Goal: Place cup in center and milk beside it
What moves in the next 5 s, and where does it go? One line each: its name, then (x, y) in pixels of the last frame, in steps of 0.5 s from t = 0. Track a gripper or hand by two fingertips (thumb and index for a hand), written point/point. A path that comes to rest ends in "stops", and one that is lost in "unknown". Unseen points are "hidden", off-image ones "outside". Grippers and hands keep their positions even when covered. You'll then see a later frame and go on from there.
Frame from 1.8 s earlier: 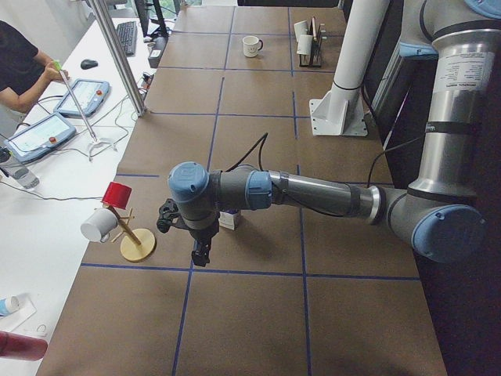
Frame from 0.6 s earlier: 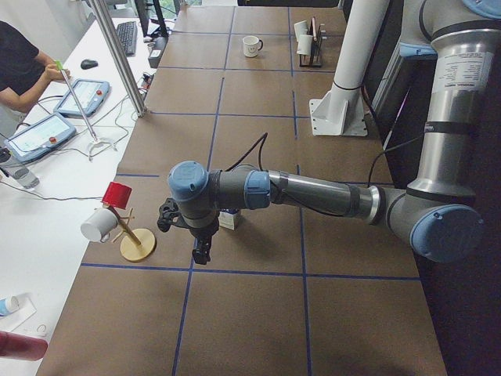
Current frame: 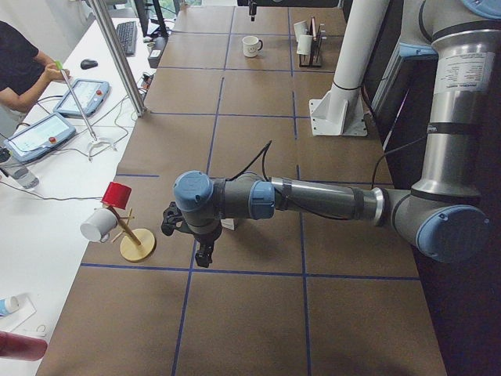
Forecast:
white mug: (251, 46) (251, 46) (251, 46) (251, 46) (248, 59) (242, 78) (237, 95) (235, 100) stops
left gripper: (202, 266)/(207, 262) (202, 267)/(206, 262) (201, 267)/(206, 262) (201, 266)/(206, 262) (201, 266)/(206, 261) (201, 265)/(206, 261) (201, 264)/(206, 259) (201, 259)/(206, 254) (204, 248)/(209, 243) (211, 230)/(215, 224) (218, 212)/(222, 206)
right gripper: (253, 21)/(253, 19) (254, 32)/(254, 30) (254, 41)/(254, 37) (252, 42)/(252, 39) (247, 55)/(247, 51) (242, 73)/(242, 69) (238, 90)/(238, 86) (235, 95)/(235, 90) (234, 92)/(235, 87) (236, 79)/(236, 75) (238, 66)/(238, 63)

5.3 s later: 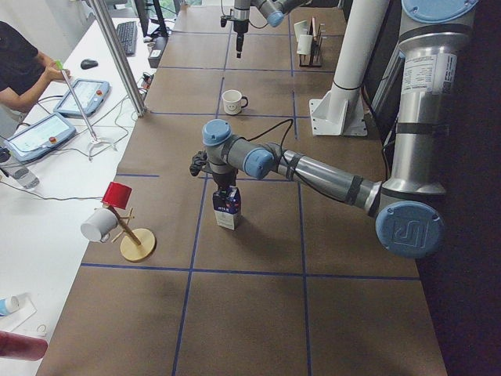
blue and white milk carton: (227, 209) (226, 178) (225, 147) (225, 121) (226, 114) (227, 108) stops
left gripper: (223, 201)/(226, 194) (223, 169)/(225, 163) (222, 137)/(225, 132) (222, 110)/(224, 106) (223, 103)/(225, 98) (225, 95)/(226, 91) (226, 87)/(227, 83) (226, 83)/(226, 79) (213, 128)/(216, 124) (196, 191)/(201, 188) (183, 244)/(191, 241)
right gripper: (239, 58)/(239, 55) (242, 52)/(242, 49) (246, 46)/(246, 43) (249, 41)/(249, 38) (250, 38)/(250, 35) (251, 36)/(251, 33) (251, 33)/(251, 30) (251, 25)/(251, 22) outside outside outside
hand on the left: (57, 63)/(61, 68) (38, 52)/(40, 57) (19, 41)/(18, 46) (3, 32)/(1, 36) (3, 29)/(1, 30) (3, 27)/(1, 25) (7, 28)/(6, 24) (46, 55)/(48, 58) (57, 63)/(61, 68) stops

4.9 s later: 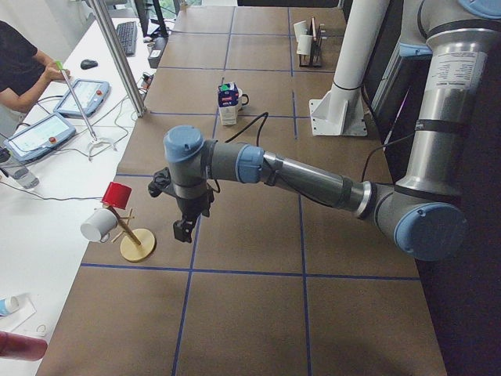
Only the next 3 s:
left gripper: (182, 241)/(189, 239) (190, 255)/(197, 252) (198, 269)/(204, 265) (202, 278)/(208, 273) (205, 285)/(211, 280) stops

